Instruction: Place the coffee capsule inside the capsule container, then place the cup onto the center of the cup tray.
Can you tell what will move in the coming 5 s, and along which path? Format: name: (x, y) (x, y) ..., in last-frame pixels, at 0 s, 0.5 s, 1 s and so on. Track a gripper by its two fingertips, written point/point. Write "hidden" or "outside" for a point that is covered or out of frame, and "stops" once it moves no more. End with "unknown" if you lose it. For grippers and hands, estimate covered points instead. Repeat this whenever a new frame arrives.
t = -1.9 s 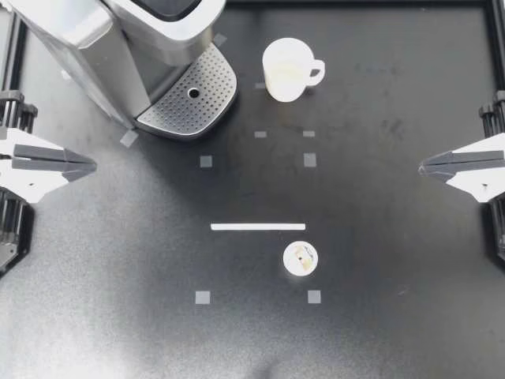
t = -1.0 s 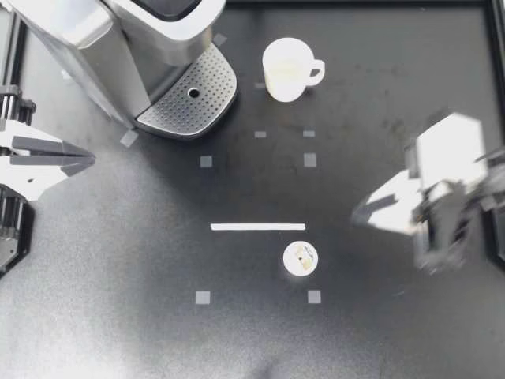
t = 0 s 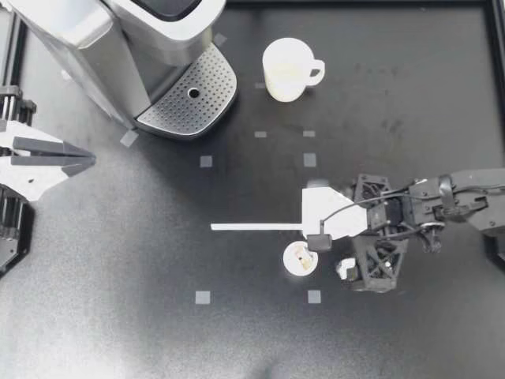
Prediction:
white coffee capsule with red label: (301, 258) (301, 258) (301, 258) (301, 258) (302, 258) (307, 255) (313, 252) (312, 251) stops
robot's left gripper: (85, 158)/(85, 166) (86, 159)/(85, 166) (86, 158)/(85, 166) (86, 159)/(85, 166) (108, 156)/(107, 164) (179, 138)/(180, 146) (186, 78)/(188, 85) (192, 76)/(194, 81) (182, 63)/(184, 67) (180, 45)/(182, 49) (173, 26)/(176, 31)
robot's right gripper: (344, 271)/(343, 220) (324, 283)/(321, 227) (310, 285)/(307, 228) (302, 283)/(300, 231) (301, 274)/(299, 237) (311, 268)/(313, 231) stops

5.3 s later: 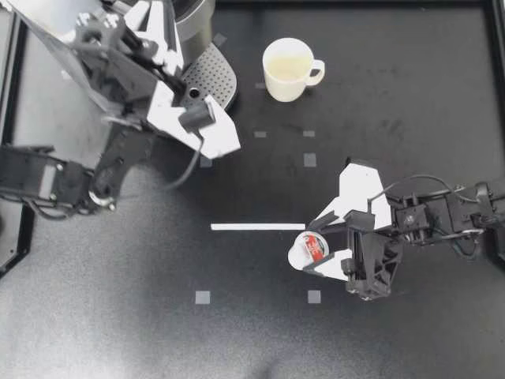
white coffee capsule with red label: (308, 251) (305, 250) (302, 250) (298, 249) (287, 152) (275, 54) (243, 27) (217, 11) (203, 11) (196, 13) (196, 13)
silver coffee machine lid: (161, 8) (156, 4) (147, 2) (137, 1) stops
robot's right gripper: (311, 266)/(312, 230) (308, 266)/(309, 229) (305, 265)/(307, 228) (302, 265)/(303, 228) (289, 217)/(291, 176) (283, 74)/(296, 26) (238, 38)/outside (215, 28)/outside (204, 30)/outside (195, 35)/outside (188, 37)/outside

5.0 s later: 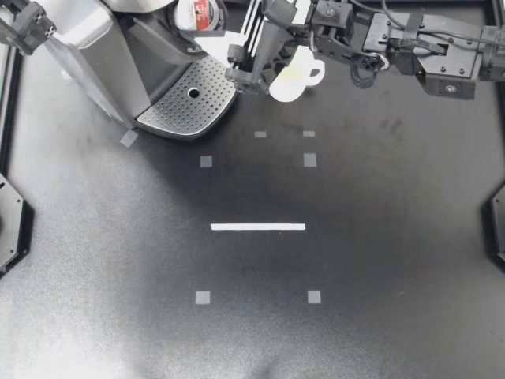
silver coffee machine lid: (137, 1) (137, 1) (137, 1) (137, 1) (137, 1) (142, 3) (151, 6) (159, 9) (163, 11) (165, 13) (166, 14)
robot's left gripper: outside outside outside outside outside outside outside outside (191, 16)/(194, 21) outside outside
robot's right gripper: (188, 37)/outside (185, 44)/outside (195, 43)/outside (240, 50)/outside (278, 77)/(295, 22) (296, 76)/(313, 20) (304, 76)/(320, 20) (315, 84)/(330, 28) (316, 84)/(330, 29) (318, 88)/(332, 33) (336, 49)/outside

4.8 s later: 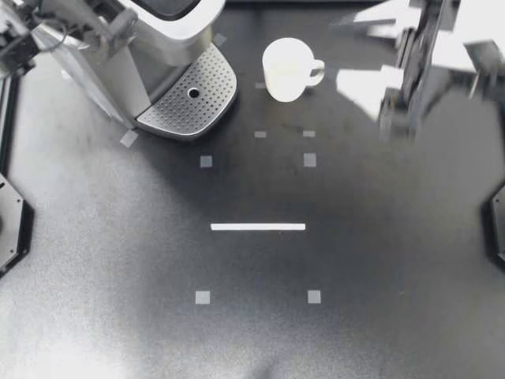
white cup with handle: (290, 69) (290, 69) (290, 69) (290, 69) (290, 69) (290, 69) (289, 69) (287, 67) (247, 78) (218, 75) (213, 77)
robot's left gripper: outside (125, 26)/(130, 33) (153, 100)/(156, 107) (101, 35)/(105, 43) (77, 15)/(82, 23) stops
robot's right gripper: (324, 67)/(341, 16) (344, 54)/(358, 4) (342, 64)/(349, 22) (324, 62)/(328, 26) (323, 76)/(325, 43) (317, 82)/(318, 50) (315, 71)/(315, 63) (313, 68)/(314, 61) (272, 75)/(272, 68) (247, 75)/(247, 68) (242, 77)/(242, 70)

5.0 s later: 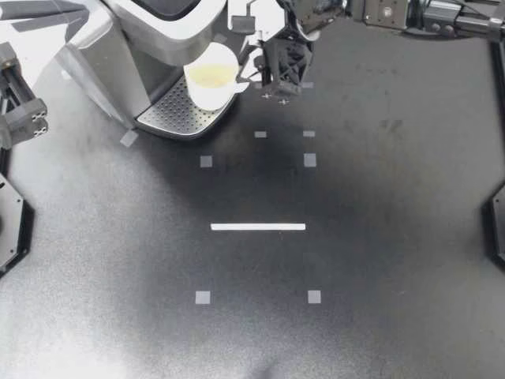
white cup with handle: (213, 77) (208, 76) (204, 77) (200, 77) stops
robot's left gripper: (75, 15)/(80, 23) (75, 15)/(80, 22) (74, 18)/(79, 26) (71, 17)/(76, 25) (70, 13)/(75, 21) outside outside outside outside outside outside
robot's right gripper: (242, 77)/(242, 70) (237, 76)/(237, 68) (229, 75)/(229, 68) (228, 84)/(229, 60) (236, 93)/(236, 58) (268, 90)/(270, 53) (287, 93)/(290, 66) (289, 104)/(291, 78) (288, 104)/(290, 78) (287, 104)/(290, 78) (287, 108)/(289, 82)

